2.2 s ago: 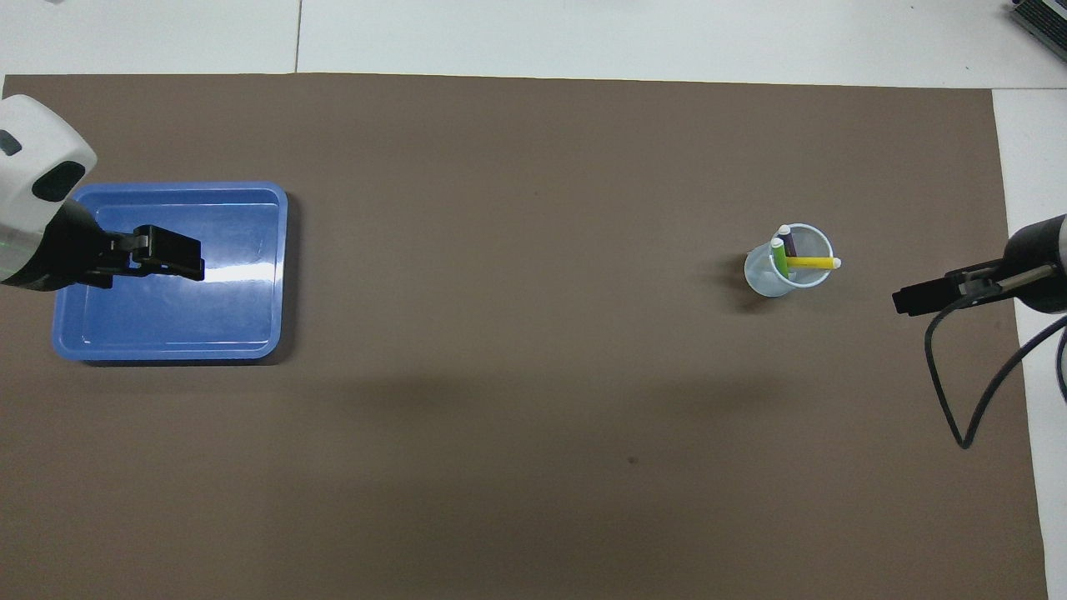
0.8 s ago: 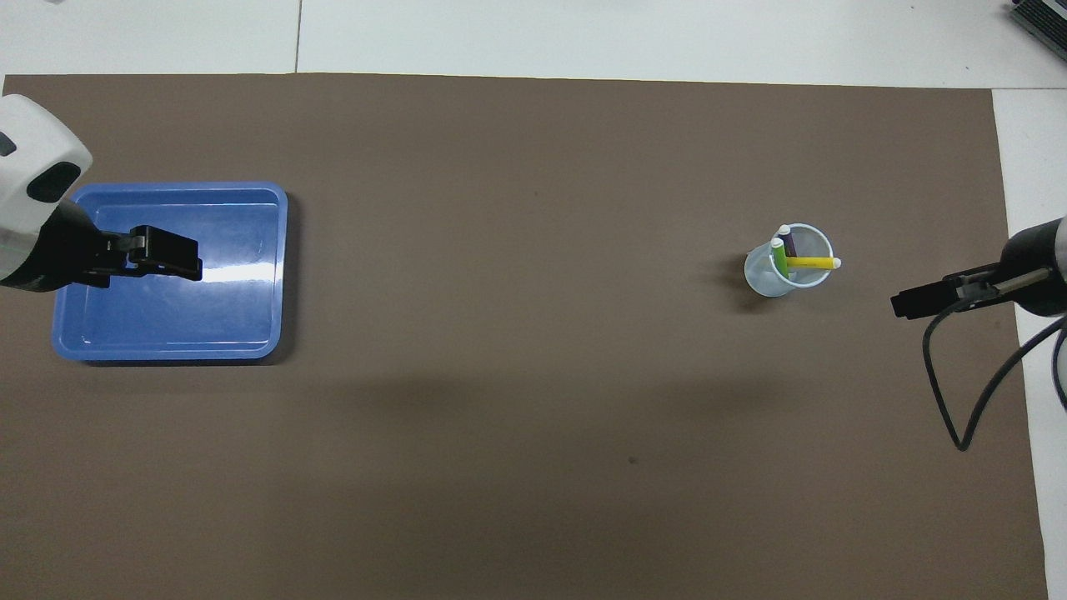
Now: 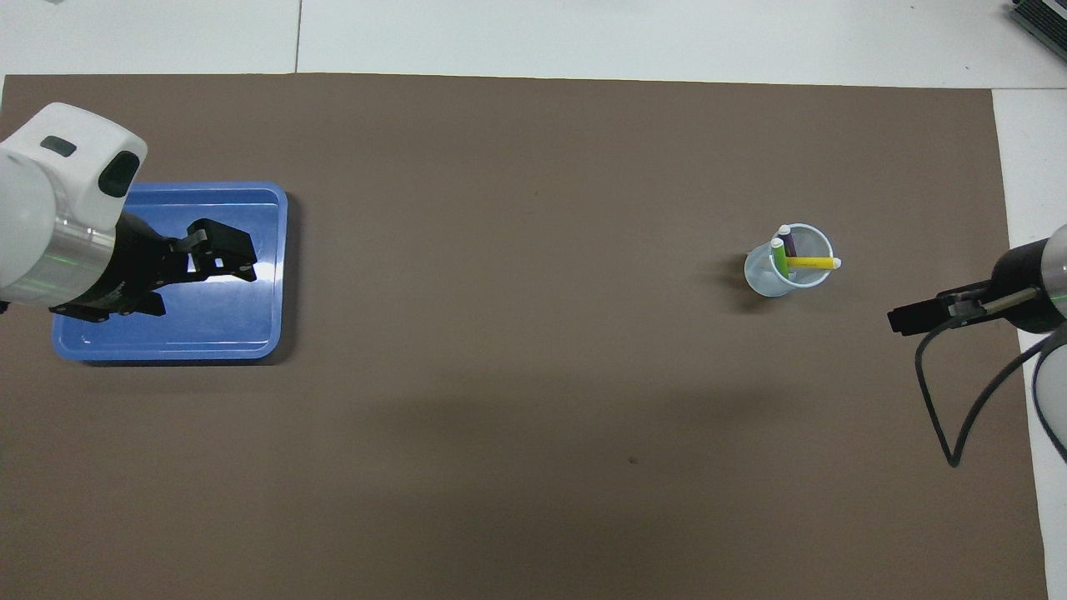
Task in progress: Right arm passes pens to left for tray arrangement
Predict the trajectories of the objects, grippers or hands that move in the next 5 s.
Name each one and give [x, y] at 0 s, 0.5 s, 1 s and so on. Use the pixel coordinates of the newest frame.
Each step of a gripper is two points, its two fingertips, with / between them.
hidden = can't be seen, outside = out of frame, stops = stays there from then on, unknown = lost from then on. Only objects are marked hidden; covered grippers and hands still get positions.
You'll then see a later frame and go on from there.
robot's left gripper: [247, 269]/[162, 302] [316, 252]/[260, 318] [362, 247]/[337, 324] [381, 239]/[375, 319] [418, 254]/[413, 331] [427, 260]/[421, 336] [445, 269]/[437, 345] [447, 271]/[439, 346] [459, 277]/[449, 353] [458, 276]/[450, 352] [457, 267]/[453, 344]
robot's right gripper: [972, 301]/[896, 321] [922, 258]/[852, 282] [841, 221]/[778, 245] [846, 214]/[778, 227] [828, 218]/[762, 223] [806, 221]/[771, 224] [792, 224]/[763, 226] [792, 228]/[767, 229] [788, 229]/[772, 230] [791, 230]/[780, 230] [814, 227]/[803, 227]

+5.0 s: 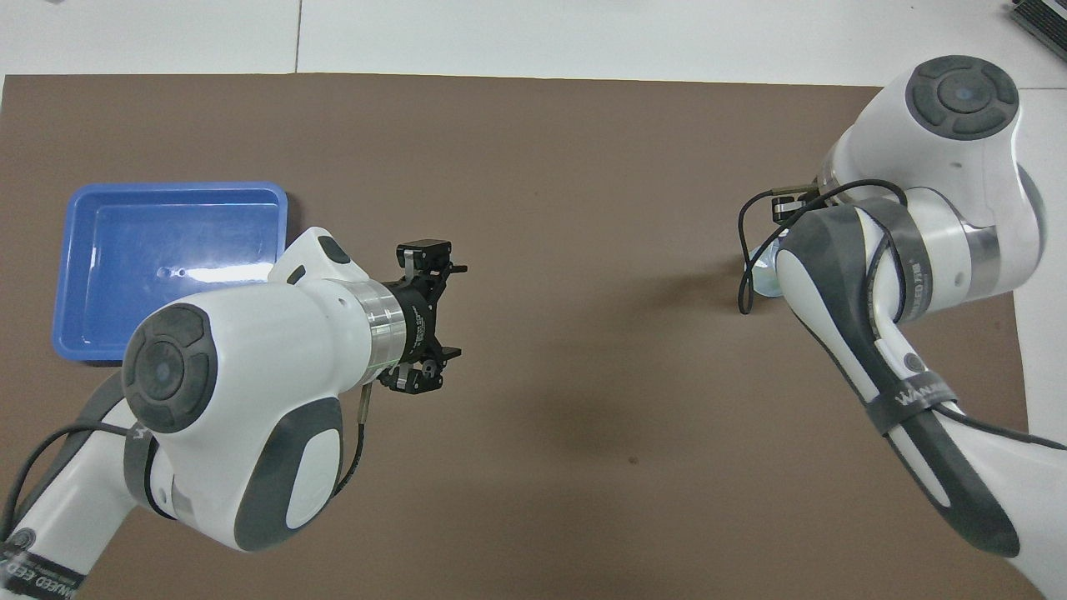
robot's right gripper: [815, 227]/[803, 227] [819, 222]/[804, 223] [801, 235]/[773, 237] [796, 239]/[769, 241] [803, 237]/[777, 239] [800, 239]/[775, 241] [800, 238]/[774, 240] [796, 238]/[777, 239] [804, 231]/[772, 233] [799, 230]/[772, 232] [794, 230]/[774, 232]

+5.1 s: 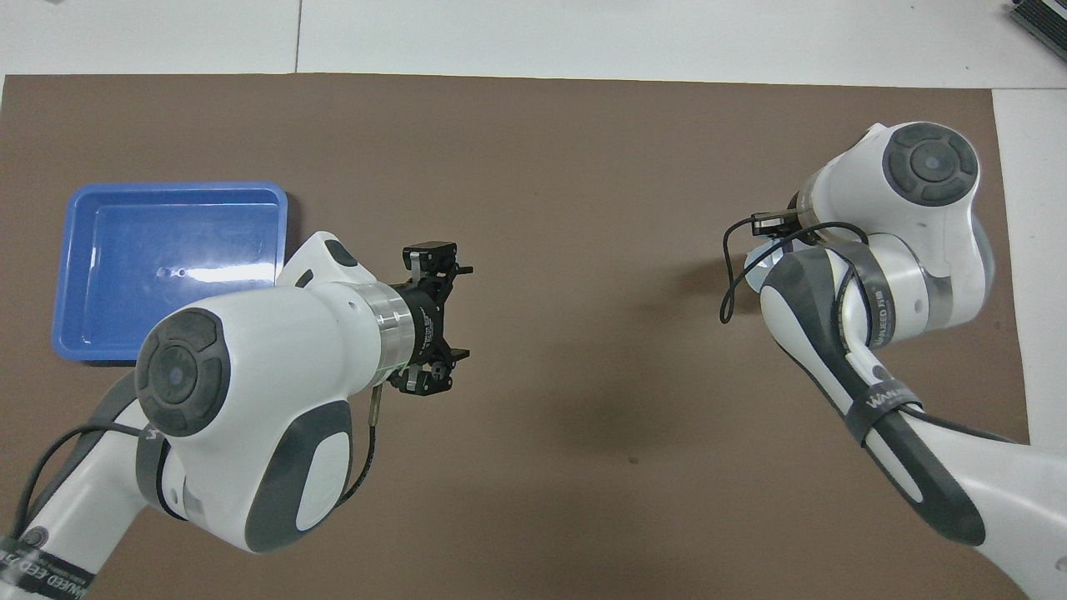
purple pen: hidden hidden hidden hidden [821, 262] [704, 269] [587, 271] [586, 267] [587, 267] [587, 262] [585, 255]
robot's left gripper: [464, 268]/[461, 345] [464, 268]/[461, 345] [464, 268]/[461, 345] [472, 274]/[469, 350] [482, 279]/[479, 356] [505, 287]/[515, 365] [540, 286]/[575, 359] [537, 264]/[585, 326] [547, 220]/[597, 279] [550, 214]/[593, 266] [571, 221]/[593, 252]
robot's right gripper: [793, 230]/[775, 232] [792, 229]/[779, 230] [806, 225]/[793, 226] [863, 223]/[847, 225] [858, 225]/[842, 224] [742, 235]/[729, 229] [619, 246]/[607, 238] [622, 244]/[610, 236] stops

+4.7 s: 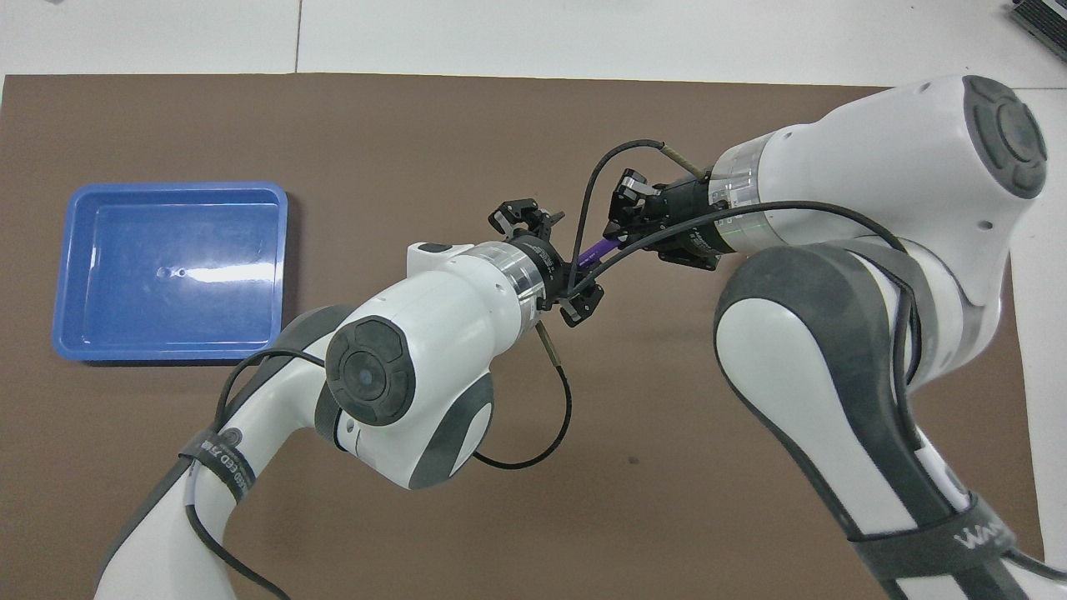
purple pen: [587, 258] [584, 252] [583, 249] [571, 244] [516, 235] [428, 234] [325, 236] [247, 243] [213, 246] [226, 261] [235, 269]
robot's left gripper: [558, 215]/[593, 260] [582, 231]/[592, 247] [583, 232]/[590, 245] [572, 234]/[577, 248] [519, 216]/[520, 230] [423, 223]/[417, 236] [334, 223]/[325, 232] [255, 233]/[243, 237] [219, 244]/[207, 245] [235, 257]/[224, 258] [239, 263]/[224, 264]
robot's right gripper: [621, 240]/[610, 231] [620, 237]/[608, 228] [625, 239]/[606, 225] [688, 241]/[626, 207] [804, 229]/[739, 220] [844, 238]/[776, 238] [840, 246]/[779, 253] [816, 245]/[771, 251] [803, 249]/[774, 252] [800, 251]/[776, 254] [793, 252]/[782, 254]

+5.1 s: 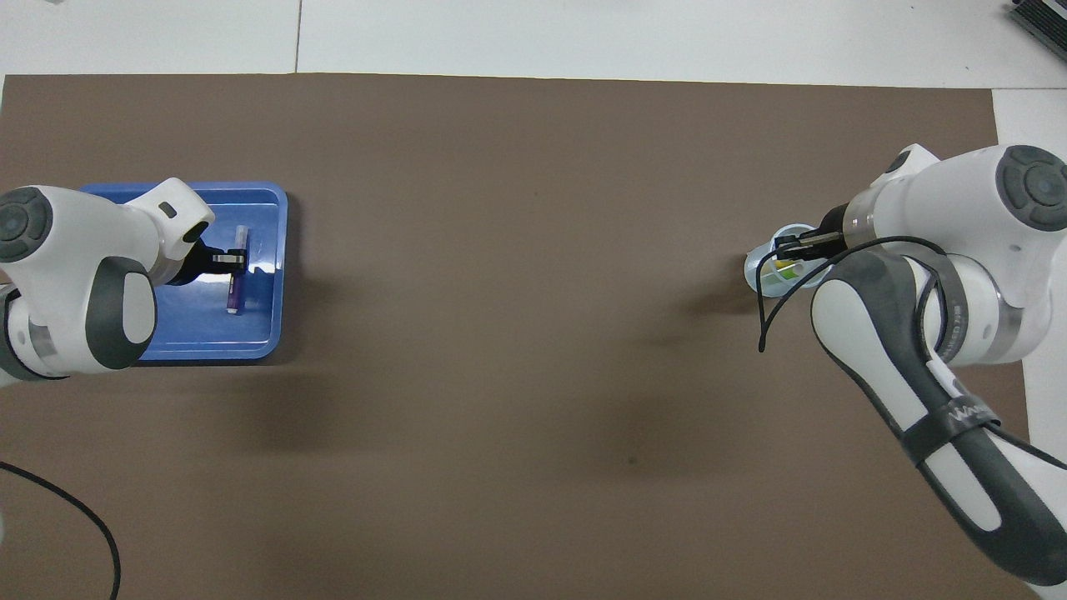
purple pen: [237, 270] [218, 268] [197, 268] [186, 268] hidden hidden hidden [185, 268] stops
yellow pen: [785, 260] [787, 260] [838, 272] [775, 286] [667, 291] [569, 278] [557, 279] [547, 280] [547, 283] stops
green pen: [789, 272] [789, 271] [802, 255] [800, 252] hidden hidden hidden hidden hidden hidden hidden
robot's left gripper: [239, 264]/[224, 264] [240, 264]/[218, 265] [234, 240]/[211, 243] [297, 217]/[275, 232] [368, 214]/[349, 242] [434, 234]/[423, 281] [483, 247]/[481, 308] [514, 255]/[521, 320] [532, 256]/[546, 319] [536, 264]/[547, 308] [544, 285]/[546, 292]
robot's right gripper: [793, 252]/[782, 254] [803, 244]/[791, 246] [862, 251]/[847, 253] [803, 267]/[790, 267] [701, 276]/[689, 270] [609, 269]/[600, 258] [586, 269]/[577, 257] [586, 273]/[578, 261] [584, 277]/[575, 265] stops

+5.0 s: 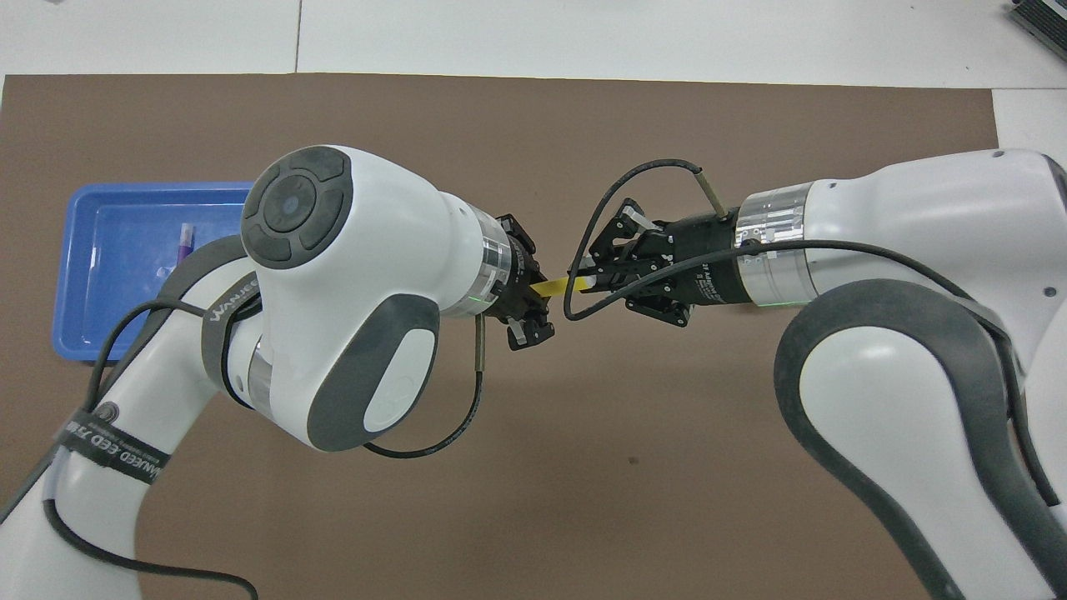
yellow pen: [545, 288] [545, 288] [543, 288] [541, 288] [539, 295] [539, 294] [541, 288] [537, 285] [519, 281] [444, 287] [330, 275]
robot's left gripper: [544, 285]/[546, 292] [544, 285]/[545, 292] [544, 285]/[546, 292] [542, 284]/[543, 291] [527, 258]/[535, 305] [524, 259]/[532, 302] [531, 280]/[533, 296] [529, 279]/[532, 294] [516, 271]/[517, 287] [435, 275]/[430, 289] [334, 261]/[325, 273]
robot's right gripper: [582, 283]/[574, 271] [581, 283]/[573, 271] [580, 284]/[571, 272] [578, 283]/[570, 271] [577, 288]/[568, 276] [577, 287]/[569, 276] [580, 282]/[571, 270] [581, 286]/[569, 270] [601, 301]/[568, 261] [697, 293]/[651, 269] [820, 264]/[772, 272]

